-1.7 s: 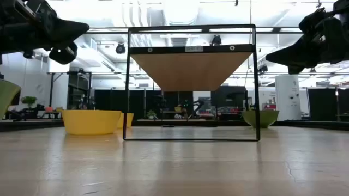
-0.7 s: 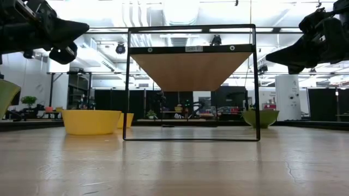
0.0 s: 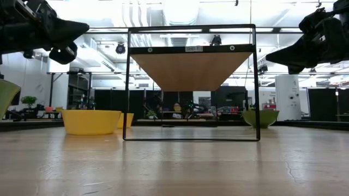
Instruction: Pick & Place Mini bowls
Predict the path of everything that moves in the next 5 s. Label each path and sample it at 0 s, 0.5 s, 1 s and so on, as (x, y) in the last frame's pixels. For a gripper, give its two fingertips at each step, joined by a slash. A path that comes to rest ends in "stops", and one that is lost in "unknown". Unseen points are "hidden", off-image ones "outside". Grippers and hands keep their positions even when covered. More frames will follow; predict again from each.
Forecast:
green mini bowl: (261, 119) (261, 119) (261, 119) (261, 119) (261, 119) (261, 119) (261, 119) (261, 119) (259, 112) (254, 82) (234, 45)
robot's right gripper: (266, 58)/(266, 58) (267, 45)/(267, 45) (267, 20)/(267, 20) (262, 21)/(262, 21) (267, 56)/(272, 58) (271, 85)/(286, 87) (269, 104)/(283, 105) (270, 119)/(280, 120) (273, 113)/(274, 114) (265, 85)/(266, 85) (244, 51)/(245, 51)

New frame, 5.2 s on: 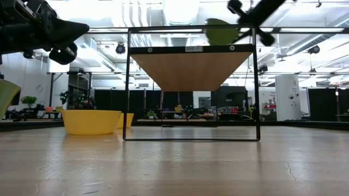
green mini bowl: (221, 33) (193, 39) hidden hidden hidden hidden hidden hidden hidden hidden hidden
robot's right gripper: (229, 43)/(229, 43) (200, 49)/(201, 49) (196, 70)/(196, 70) (200, 75)/(200, 75) (201, 76)/(201, 76) (198, 74)/(204, 77) (193, 68)/(203, 74) (192, 49)/(200, 55) (219, 29)/(222, 37) (261, 24)/(258, 35) (339, 52)/(323, 63)

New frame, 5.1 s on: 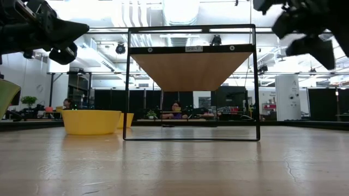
green mini bowl: hidden hidden hidden hidden hidden (336, 37) (278, 14) (220, 11) (194, 32) hidden hidden
robot's right gripper: outside/(334, 69) outside outside outside outside outside (294, 13)/(294, 13) (232, 19)/(232, 19) (202, 35)/(202, 35) (202, 54)/(202, 54) (203, 59)/(203, 59)

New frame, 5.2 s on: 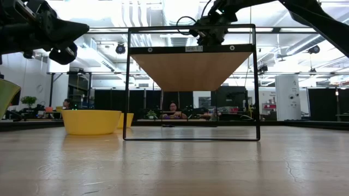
robot's left gripper: (85, 30)/(85, 30) (85, 30)/(85, 30) (85, 30)/(85, 30) (85, 30)/(85, 30) (85, 30)/(85, 30) (84, 15)/(84, 15) outside (103, 14)/outside (98, 27)/(100, 12) (49, 35)/(36, 13) (32, 61)/(7, 40)
robot's right gripper: (203, 59)/(203, 59) (202, 59)/(202, 59) (205, 66)/(205, 66) (203, 66)/(205, 67) (198, 54)/(204, 59) (192, 34)/(197, 41) (182, 12)/(186, 20) outside/(186, 4) outside outside outside

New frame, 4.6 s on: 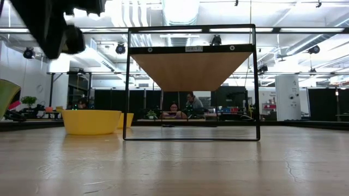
green mini bowl: (5, 98) (5, 98) (5, 98) (5, 98) hidden hidden (153, 3) (172, 13) (192, 40) hidden hidden
robot's left gripper: (45, 47)/(31, 28) (24, 65)/outside outside outside outside outside (128, 2)/(128, 2) (164, 22)/(164, 22) (183, 47)/(183, 46) (177, 58)/(177, 58) (177, 58)/(178, 58)

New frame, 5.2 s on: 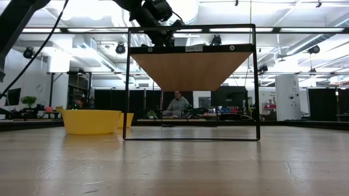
robot's left gripper: (178, 58)/(178, 57) (179, 60)/(180, 59) (179, 60)/(182, 57) (178, 57)/(182, 52) (174, 52)/(178, 48) (169, 36)/(173, 31) outside outside outside stops

